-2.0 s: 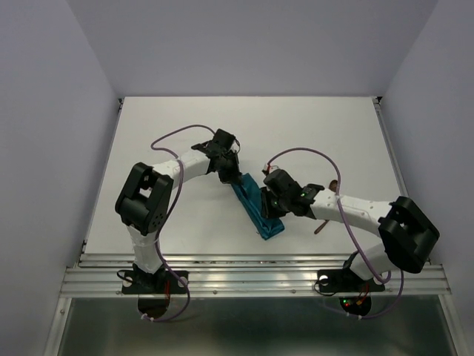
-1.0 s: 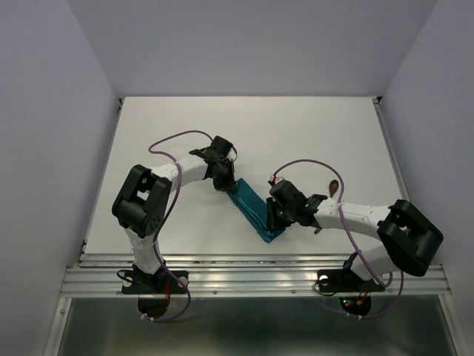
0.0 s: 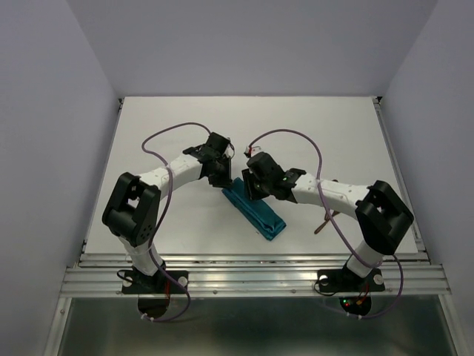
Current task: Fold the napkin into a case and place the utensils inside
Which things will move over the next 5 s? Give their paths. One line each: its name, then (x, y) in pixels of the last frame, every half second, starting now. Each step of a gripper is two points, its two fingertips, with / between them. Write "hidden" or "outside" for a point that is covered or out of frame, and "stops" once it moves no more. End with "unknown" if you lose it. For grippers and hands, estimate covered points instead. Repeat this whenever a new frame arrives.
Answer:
teal napkin: (253, 209) (253, 209) (253, 209) (253, 209) (253, 210) (257, 214) (260, 215) (261, 216) (263, 217) stops
robot's left gripper: (227, 187)/(232, 187) (219, 185)/(227, 184) (192, 178)/(199, 175) (194, 180)/(201, 177) (195, 181)/(203, 178) (205, 186)/(211, 184) (230, 198)/(230, 198) (234, 199)/(234, 199) (235, 200)/(235, 199) (233, 196)/(241, 195) (235, 196)/(243, 196)
robot's right gripper: (245, 193)/(252, 191) (234, 187)/(242, 183) (227, 193)/(237, 186) (229, 193)/(234, 188) (231, 190)/(231, 190) (236, 195)/(236, 195) (237, 196)/(237, 196) (244, 195)/(244, 195) (248, 197)/(248, 197) (250, 197)/(250, 197) (253, 197)/(253, 197)

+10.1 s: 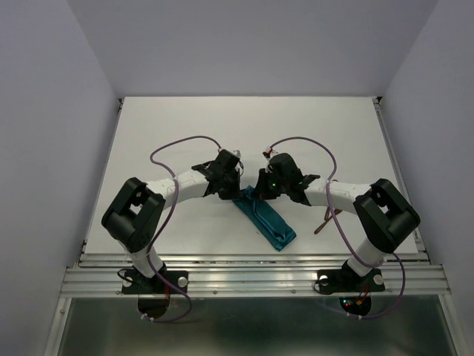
robot's right gripper: (250, 195)/(250, 195) (252, 195)/(252, 195) (246, 203)/(246, 203) (242, 197)/(242, 197) (241, 197)/(245, 197) (248, 192)/(249, 192) (244, 197)/(244, 197) (238, 199)/(238, 199) (236, 200)/(236, 200) (244, 196)/(244, 196) (244, 205)/(244, 205)

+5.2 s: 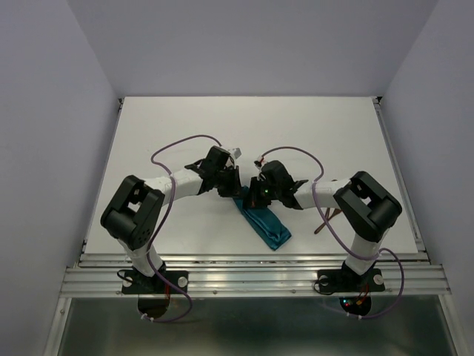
robot's left gripper: (244, 197)/(244, 197) (244, 193)/(247, 193) (241, 191)/(250, 191) (240, 187)/(240, 187) (239, 192)/(241, 192) (233, 195)/(239, 196) (234, 197)/(239, 197) (236, 198)/(236, 198) (242, 197)/(242, 197) stops
robot's right gripper: (242, 204)/(242, 204) (251, 193)/(251, 193) (260, 204)/(260, 204) (250, 198)/(250, 198) (240, 195)/(240, 195) (236, 196)/(236, 196) stops

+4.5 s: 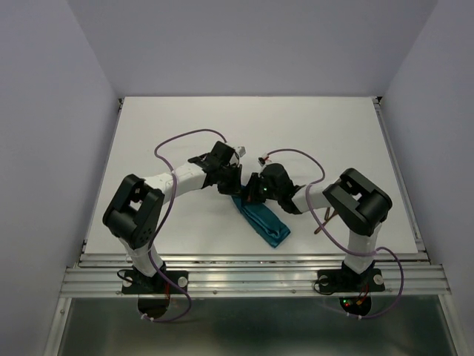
robot's left gripper: (242, 196)/(242, 196) (241, 196)/(241, 196) (240, 192)/(247, 193) (240, 190)/(240, 190) (236, 189)/(236, 189) (239, 193)/(239, 193) (238, 187)/(238, 187) (243, 212)/(243, 212) (248, 215)/(248, 215) (248, 217)/(248, 217) (250, 219)/(250, 219)
robot's right gripper: (235, 197)/(235, 197) (234, 196)/(234, 196) (241, 196)/(241, 196) (248, 197)/(248, 197) (265, 210)/(265, 210) (280, 234)/(280, 234) (282, 227)/(282, 227) (268, 221)/(274, 219) (263, 230)/(271, 225) (266, 229)/(268, 228) (263, 226)/(263, 226)

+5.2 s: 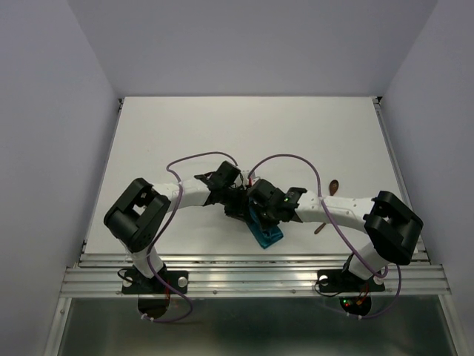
teal napkin: (258, 216) (257, 215) (255, 214) (254, 213) (254, 212) (253, 213) (252, 214) (251, 213) stops
robot's left gripper: (250, 221)/(250, 221) (248, 225)/(248, 225) (245, 230)/(245, 230) (249, 227)/(249, 227) (250, 226)/(250, 226) (249, 226)/(249, 226) (247, 225)/(247, 225) (223, 209)/(223, 209) (214, 201)/(214, 201) stops
robot's right gripper: (261, 225)/(261, 225) (260, 224)/(260, 224) (258, 223)/(258, 223) (255, 222)/(255, 222) (252, 218)/(252, 218) (252, 222)/(252, 222) (249, 225)/(255, 222) (246, 222)/(258, 217) (237, 218)/(251, 210) (240, 221)/(252, 213) (244, 214)/(244, 214)

